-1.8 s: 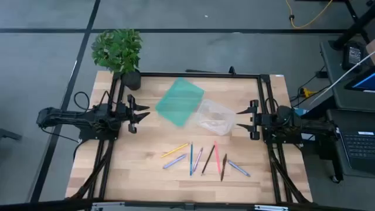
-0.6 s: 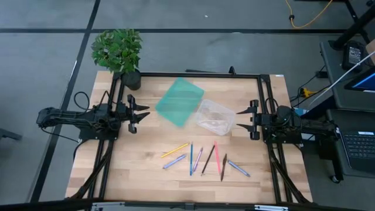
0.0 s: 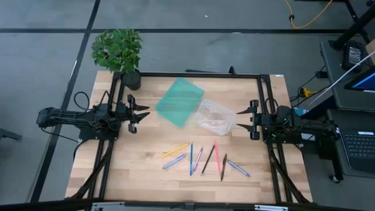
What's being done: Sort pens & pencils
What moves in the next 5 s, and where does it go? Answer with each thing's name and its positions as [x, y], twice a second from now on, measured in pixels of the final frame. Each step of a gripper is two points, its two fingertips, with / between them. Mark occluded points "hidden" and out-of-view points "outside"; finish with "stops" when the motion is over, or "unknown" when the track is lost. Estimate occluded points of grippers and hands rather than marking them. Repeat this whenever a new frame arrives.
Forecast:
robot's left gripper: [150, 108]/[150, 113] [150, 108]/[150, 113] [150, 108]/[150, 113] [149, 108]/[150, 112] [150, 108]/[150, 113] [150, 109]/[150, 113] [140, 107]/[140, 112] [142, 106]/[143, 110] [142, 102]/[143, 107] stops
robot's right gripper: [237, 124]/[237, 114] [237, 123]/[237, 113] [241, 130]/[237, 120] [249, 135]/[244, 125] [252, 138]/[245, 129] [266, 133]/[258, 123] [240, 142]/[235, 135] [235, 155]/[238, 150] [242, 169]/[248, 165] [239, 171]/[245, 168] [240, 171]/[246, 168]

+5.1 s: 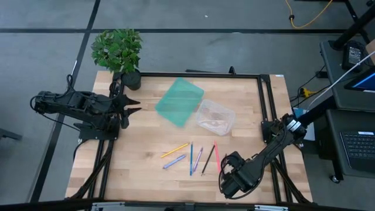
robot's right gripper: [242, 172]/[248, 168] [241, 172]/[245, 168] [236, 172]/[240, 168] [236, 171]/[241, 167] [236, 172]/[240, 168] [237, 171]/[238, 170] [239, 169]/[240, 169] [236, 167]/[237, 166] [224, 136]/[224, 135] [215, 116]/[215, 116] [214, 115]/[215, 115]

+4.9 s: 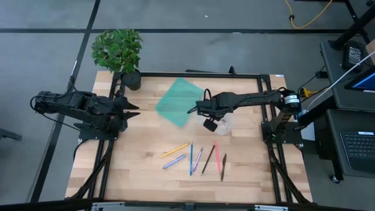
robot's left gripper: [139, 109]/[140, 113] [141, 110]/[142, 114] [139, 110]/[140, 115] [139, 110]/[140, 115] [138, 110]/[139, 115] [134, 103]/[136, 108] stops
robot's right gripper: [215, 115]/[215, 115] [214, 119]/[215, 118] [215, 133]/[217, 131] [216, 145]/[219, 141] [219, 168]/[224, 166] [221, 167]/[227, 167] [222, 166]/[228, 166] [222, 165]/[228, 165] [224, 165]/[229, 165] [225, 165]/[230, 166] [227, 165]/[232, 166]

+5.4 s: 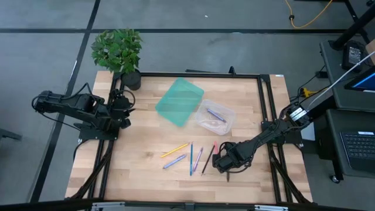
dark brown pen: [228, 168] [235, 166] [232, 150] [222, 126] [217, 118] [213, 120] [209, 122] stops
robot's right gripper: [230, 165]/[232, 165] [234, 165]/[236, 165] [234, 153]/[236, 153] [220, 123]/[222, 122] [212, 113]/[214, 112] [210, 120]/[212, 119] [206, 120]/[209, 117] [198, 139]/[201, 136] [197, 162]/[200, 160] [196, 159]/[200, 157] [198, 158]/[202, 156]

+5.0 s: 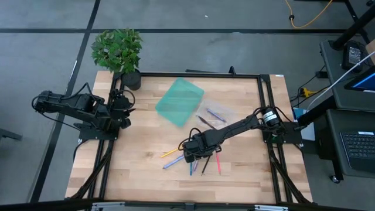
lilac pen: [198, 159] [200, 160] [202, 160] [201, 158] [200, 157] [203, 145] [208, 128] [211, 117] [213, 120] stops
robot's right gripper: [198, 157]/[202, 156] [199, 157]/[202, 155] [199, 157]/[203, 156] [200, 155]/[201, 154] [199, 154]/[200, 153] [201, 148]/[202, 147] [203, 120]/[204, 120] [212, 115]/[213, 115] [212, 117]/[213, 116] [210, 116]/[211, 114] [199, 120]/[202, 118]

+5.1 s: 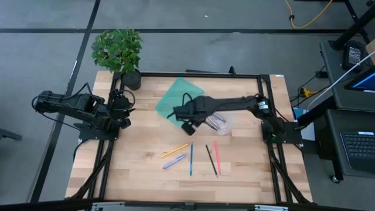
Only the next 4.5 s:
robot's right gripper: [195, 123]/[197, 121] [183, 157]/[184, 154] [175, 163]/[176, 160] [177, 164]/[177, 161] [178, 163]/[178, 160] [177, 163]/[177, 160] [177, 163]/[177, 160] [179, 161]/[179, 157] [179, 160]/[180, 158] [178, 161]/[178, 160]

